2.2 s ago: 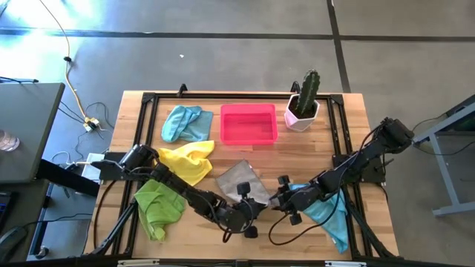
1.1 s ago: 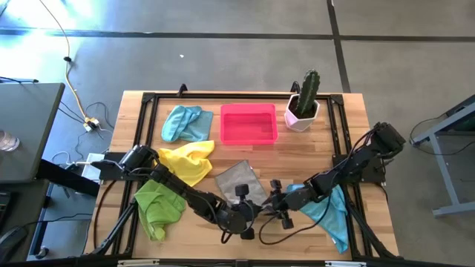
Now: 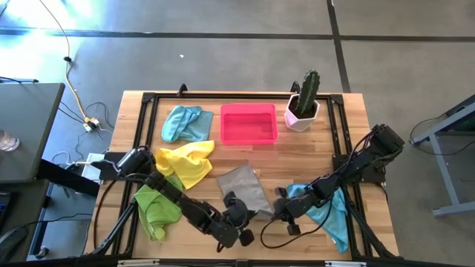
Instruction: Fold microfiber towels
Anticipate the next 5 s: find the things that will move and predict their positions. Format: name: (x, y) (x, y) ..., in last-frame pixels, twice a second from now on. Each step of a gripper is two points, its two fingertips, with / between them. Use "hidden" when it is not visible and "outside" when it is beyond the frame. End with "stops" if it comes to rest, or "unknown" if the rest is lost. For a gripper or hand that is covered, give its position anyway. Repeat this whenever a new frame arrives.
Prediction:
grey microfiber towel: (246, 192) (244, 195) (240, 185) (236, 179) (231, 175) (230, 174) (230, 174) (230, 175) (232, 176) (236, 178) (244, 186)
robot's left gripper: (257, 214)/(257, 214) (250, 215)/(250, 215) (238, 191)/(238, 191) (235, 182)/(235, 182) (222, 170)/(222, 170) (216, 162)/(216, 162) (218, 168)/(218, 168) (218, 166)/(221, 170) (220, 172)/(223, 177) (220, 172)/(224, 180) (234, 185)/(237, 195)
robot's right gripper: (272, 221)/(272, 221) (266, 214)/(266, 214) (256, 183)/(255, 181) (247, 171)/(247, 169) (233, 162)/(232, 159) (233, 158)/(232, 156) (234, 156)/(232, 151) (237, 172)/(235, 167) (238, 173)/(237, 169) (242, 174)/(240, 170) (254, 183)/(252, 178)

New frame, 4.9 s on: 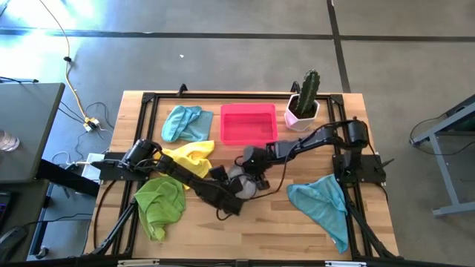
grey microfiber towel: (240, 182) (251, 190) (255, 191) stops
robot's left gripper: (228, 180)/(231, 189) (243, 193)/(246, 203) (243, 190)/(246, 200) (239, 178)/(242, 188) (243, 176)/(246, 186) (248, 175)/(251, 186) (249, 176)/(252, 186) (248, 180)/(252, 189) (244, 186)/(249, 195) (238, 181)/(247, 191) (241, 175)/(250, 184)
robot's right gripper: (251, 181)/(249, 177) (267, 186)/(266, 181) (266, 190)/(265, 184) (279, 183)/(278, 177) (290, 174)/(289, 168) (292, 170)/(292, 164) (292, 171)/(292, 165) (294, 181)/(293, 175) stops

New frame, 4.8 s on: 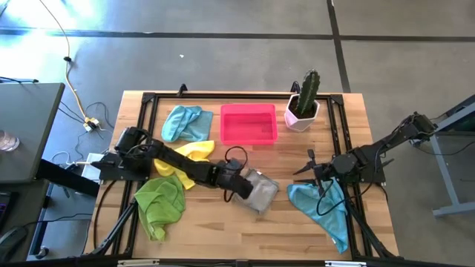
grey microfiber towel: (257, 191) (257, 191) (263, 198) (264, 199) (261, 191) (258, 159) (254, 142) (252, 129) (248, 125) stops
robot's left gripper: (240, 174)/(250, 183) (243, 181)/(252, 189) (248, 190)/(253, 195) (252, 192)/(252, 193) (253, 182)/(253, 182) (255, 149)/(255, 150) (252, 119)/(252, 119) (249, 117)/(249, 117) (248, 114)/(247, 114) (251, 111)/(248, 117) (260, 131)/(258, 140)

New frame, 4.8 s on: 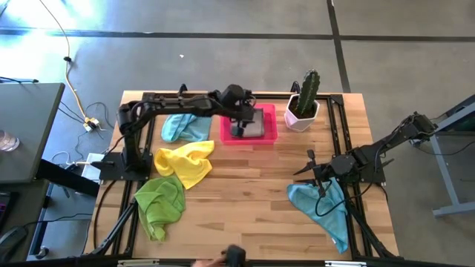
blue microfiber towel: (324, 206) (324, 206) (324, 206) (324, 206) (324, 206) (324, 206) (319, 205) (307, 202) (300, 197) stops
robot's left gripper: (256, 114)/(254, 122) (260, 164)/(258, 173) (255, 190)/(254, 200) (255, 195)/(254, 206) (254, 198)/(254, 209) (254, 200)/(253, 211) (252, 204)/(251, 214) (252, 205)/(251, 216) (250, 209)/(248, 219) stops
robot's right gripper: (295, 181)/(293, 175) (295, 181)/(293, 175) (295, 181)/(293, 175) (296, 175)/(294, 169) (291, 176)/(290, 171) (290, 188)/(290, 184) (306, 205)/(308, 200) (289, 193)/(290, 188) (271, 182)/(272, 176) (307, 196)/(311, 191) (313, 202)/(318, 195)

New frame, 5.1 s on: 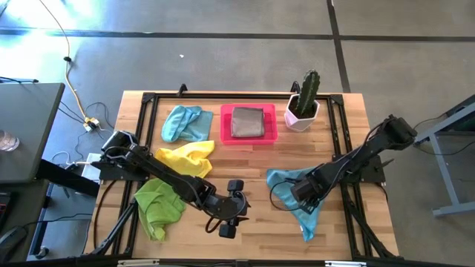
blue microfiber towel: (300, 197) (300, 197) (300, 197) (300, 197) (297, 199) (292, 204) (288, 210) (285, 212) (285, 214) (283, 220) (281, 221)
robot's left gripper: (250, 208)/(248, 219) (250, 208)/(248, 219) (250, 208)/(248, 219) (250, 208)/(248, 218) (254, 194)/(252, 204) (279, 206)/(275, 216) (287, 209)/(282, 218) (286, 210)/(280, 219) (277, 222)/(269, 229) (279, 222)/(271, 230) (283, 225)/(276, 234)
robot's right gripper: (312, 203)/(316, 196) (311, 204)/(316, 197) (312, 201)/(316, 194) (316, 197)/(316, 196) (311, 202)/(311, 202) (302, 215)/(302, 215) (294, 221)/(294, 221) (286, 228)/(286, 228) (289, 233)/(289, 233) (298, 247)/(298, 247) (294, 237)/(294, 237)

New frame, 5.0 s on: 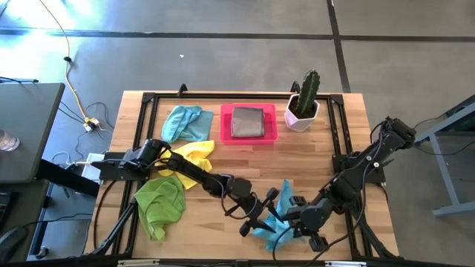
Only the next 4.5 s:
blue microfiber towel: (281, 221) (280, 221) (278, 222) (277, 222) (272, 218) (254, 190) (243, 159) (244, 142) (255, 141) (252, 134)
robot's left gripper: (283, 225)/(276, 234) (278, 226)/(271, 234) (262, 228)/(258, 235) (255, 231)/(255, 233) (240, 225)/(240, 225) (237, 170)/(237, 170) (230, 133)/(230, 133) (229, 113)/(229, 113) (228, 115)/(228, 115) (228, 111)/(228, 111)
robot's right gripper: (294, 237)/(294, 237) (287, 229)/(287, 229) (287, 223)/(287, 223) (287, 222)/(287, 222) (286, 210)/(286, 210) (280, 182)/(280, 182) (279, 146)/(279, 146) (278, 130)/(278, 130) (284, 127)/(284, 127) (287, 115)/(287, 115)

